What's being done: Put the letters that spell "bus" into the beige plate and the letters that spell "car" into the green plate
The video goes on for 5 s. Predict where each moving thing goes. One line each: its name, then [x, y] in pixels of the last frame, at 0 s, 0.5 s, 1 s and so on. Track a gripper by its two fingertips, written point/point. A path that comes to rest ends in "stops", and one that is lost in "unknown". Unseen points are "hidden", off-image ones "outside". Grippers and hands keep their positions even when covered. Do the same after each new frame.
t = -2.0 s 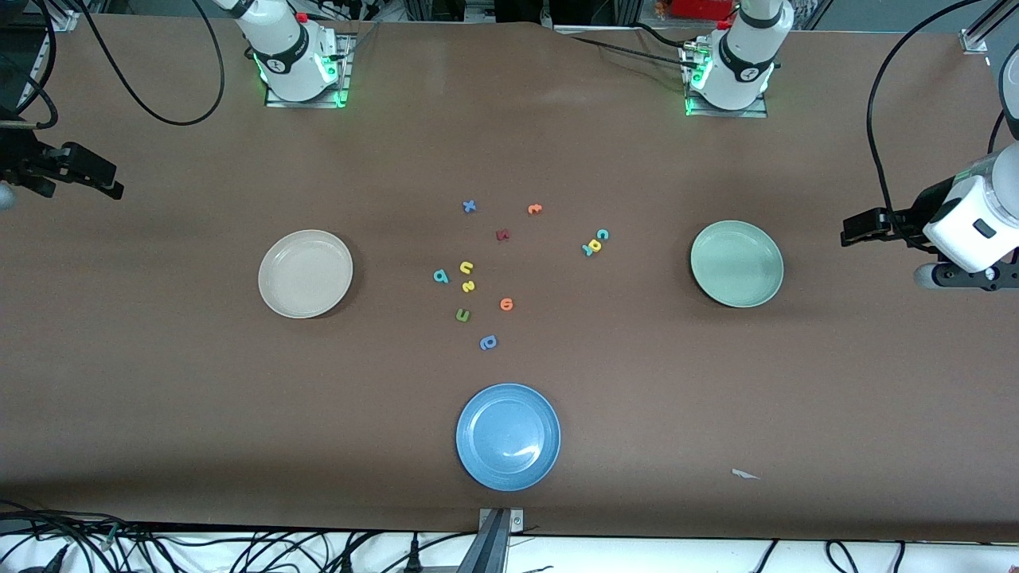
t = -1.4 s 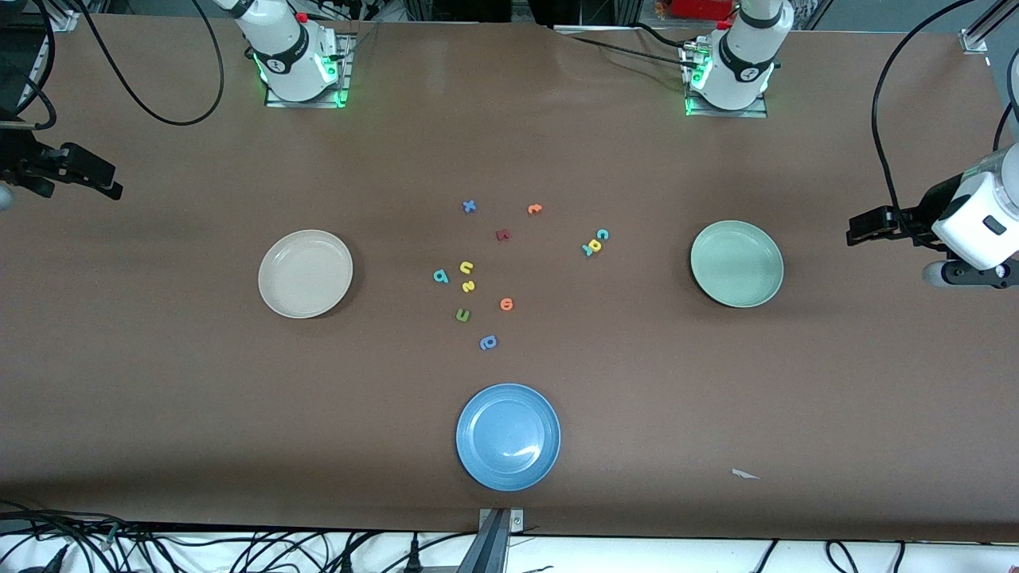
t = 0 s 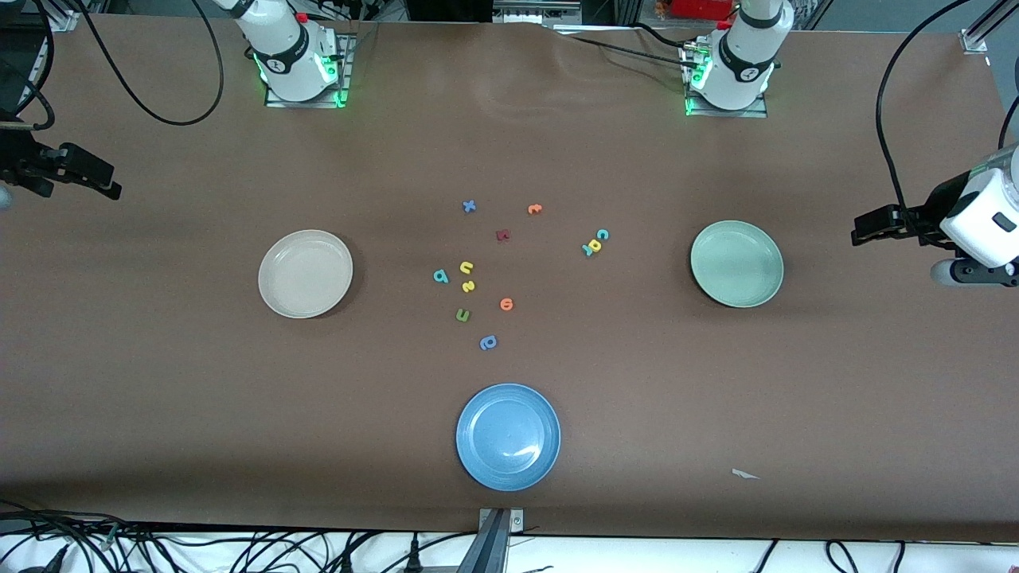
robot's left gripper: [854, 239]/[916, 239] [853, 239]/[914, 240] [853, 240]/[914, 240] [852, 240]/[913, 240] [850, 241]/[911, 241] [850, 241]/[910, 242] [849, 242]/[910, 242] [849, 242]/[909, 242] [848, 242]/[909, 242] [846, 243]/[907, 243] [801, 258]/[855, 257]
robot's right gripper: [53, 191]/[116, 194] [53, 191]/[116, 194] [54, 191]/[116, 193] [54, 190]/[116, 193] [50, 189]/[113, 193] [50, 189]/[113, 193] [57, 187]/[119, 190] [96, 188]/[158, 186] [189, 196]/[246, 185] [296, 196]/[351, 195] [378, 217]/[426, 225]

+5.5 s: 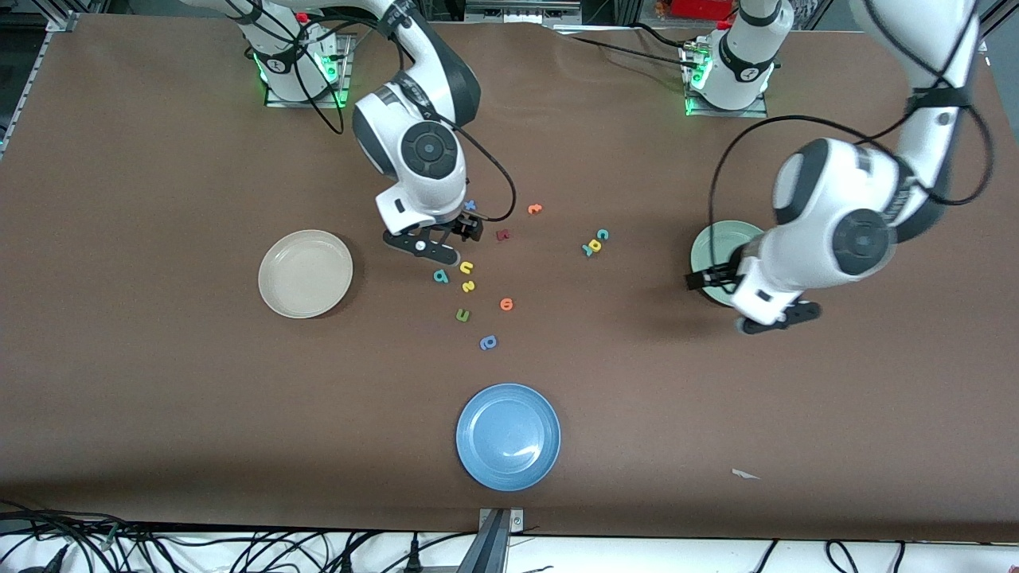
robot's left gripper: [692, 282]/[738, 271] [616, 264]/[657, 254] [586, 245]/[626, 239] [583, 245]/[622, 240] [580, 250]/[617, 247] [581, 250]/[614, 248] [577, 245]/[603, 243] stops
robot's right gripper: [419, 222]/[462, 237] [447, 242]/[484, 257] [450, 258]/[481, 272] [452, 261]/[476, 272] [455, 263]/[472, 271] [460, 267]/[470, 272] [407, 265]/[419, 269] [301, 260]/[314, 262] [289, 253]/[301, 255] [282, 252]/[316, 256] [336, 261]/[378, 256]

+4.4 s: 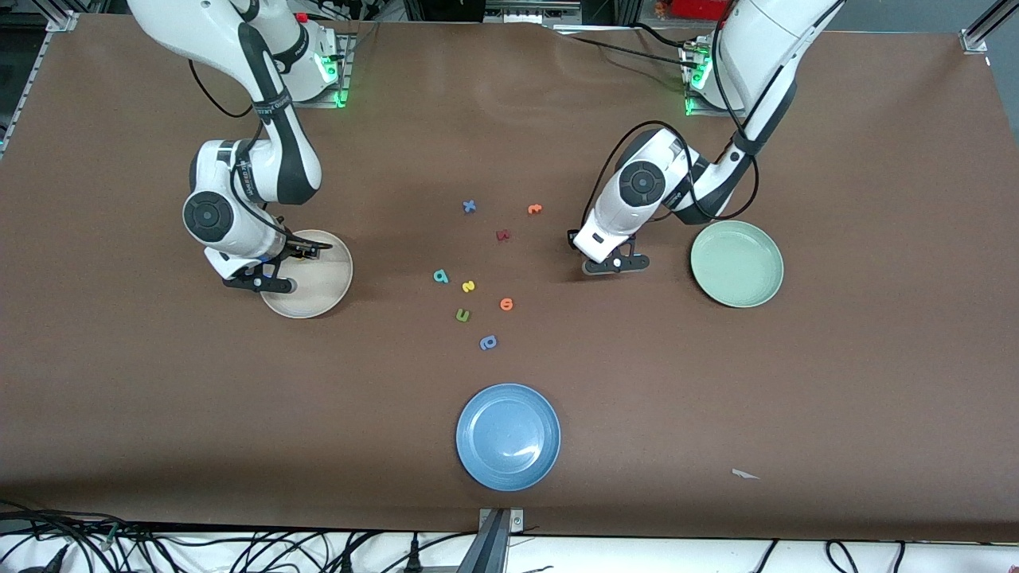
teal letter b: [441, 275] [441, 275] [441, 275] [441, 275] hidden hidden hidden hidden [314, 264] stops
robot's left gripper: [581, 248]/[600, 247] [580, 247]/[601, 246] [583, 247]/[596, 246] [588, 255]/[601, 253] [647, 267]/[661, 264] [751, 286]/[766, 284] [740, 281]/[764, 279] [739, 295]/[784, 291] [738, 303]/[784, 297] stops
robot's right gripper: [283, 252]/[309, 256] [318, 257]/[360, 255] [385, 272]/[425, 262] [420, 284]/[453, 272] [433, 286]/[446, 282] [420, 286]/[432, 283] [337, 277]/[348, 272] [299, 275]/[327, 262] [355, 269]/[396, 257] [417, 286]/[455, 276] [446, 292]/[478, 282]

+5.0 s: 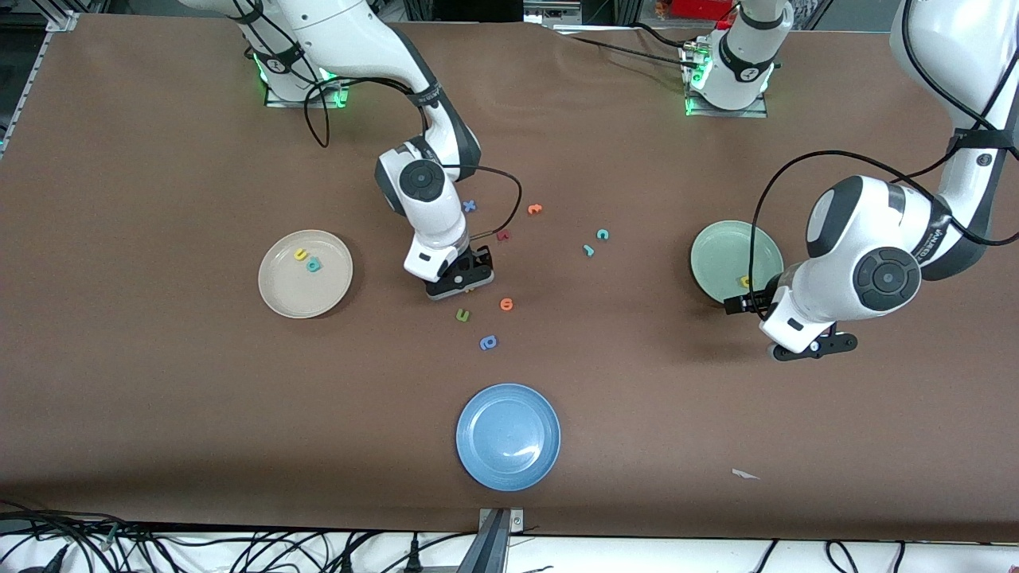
robot's left gripper: [733, 306]/[780, 298] [734, 306]/[782, 298] [737, 309]/[785, 301] [735, 308]/[783, 300] [686, 296]/[733, 285] [611, 273]/[652, 262] [591, 250]/[630, 240] [592, 244]/[627, 236] [590, 238]/[619, 230] [593, 236]/[614, 231] [595, 237]/[609, 233]
robot's right gripper: [446, 292]/[478, 282] [460, 291]/[473, 286] [450, 293]/[462, 290] [369, 278]/[381, 274] [284, 271]/[295, 265] [264, 271]/[280, 263] [253, 275]/[294, 253] [257, 272]/[306, 256] [200, 261]/[258, 256] [129, 242]/[197, 240] [95, 206]/[149, 209]

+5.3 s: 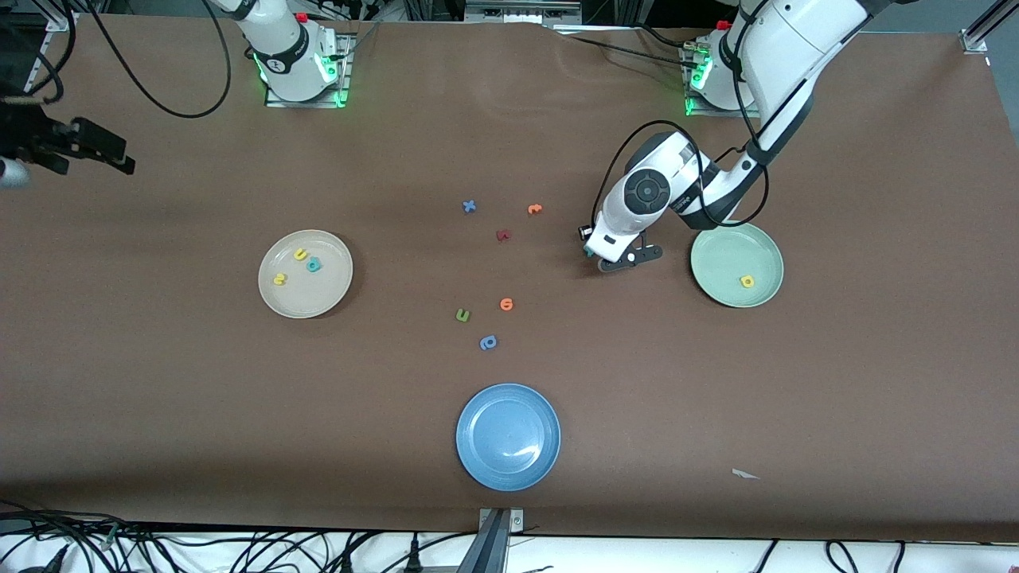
robot's left gripper: [597, 236]/[607, 233] [613, 253]/[624, 250] [707, 275]/[720, 272] [743, 279]/[756, 277] [742, 279]/[755, 278] [734, 285]/[772, 279] [742, 298]/[786, 291] [749, 300]/[795, 292] [704, 295]/[749, 283] [611, 280]/[652, 264] [576, 267]/[613, 252]
robot's right gripper: [69, 169]/[130, 169] [72, 182]/[138, 180] [73, 187]/[139, 184] [68, 194]/[134, 192] [72, 193]/[137, 191] [71, 193]/[137, 191] [73, 201]/[138, 199] [87, 229]/[150, 227] [73, 218]/[137, 217] [56, 194]/[121, 195] [55, 193]/[119, 194]

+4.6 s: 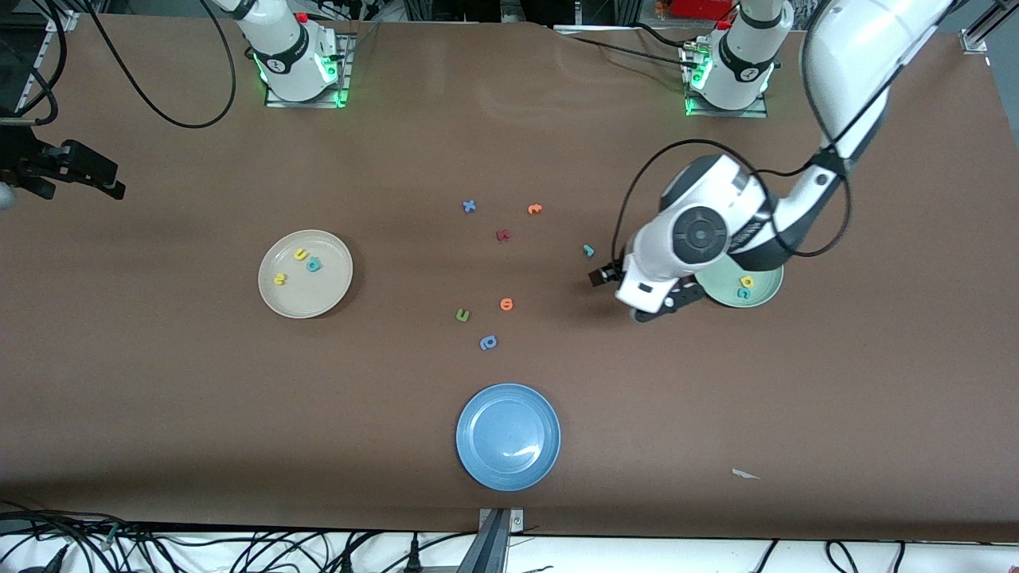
teal letter r: [588, 250] hidden hidden hidden hidden hidden hidden hidden hidden [732, 282] [732, 282]
robot's left gripper: [599, 276]/[639, 259] [577, 268]/[613, 251] [571, 263]/[604, 245] [574, 261]/[598, 247] [578, 259]/[591, 251] [583, 257]/[590, 253] [635, 273]/[643, 269] [741, 278]/[749, 275] [737, 275]/[752, 271] [760, 303]/[802, 287] [851, 328]/[895, 300]

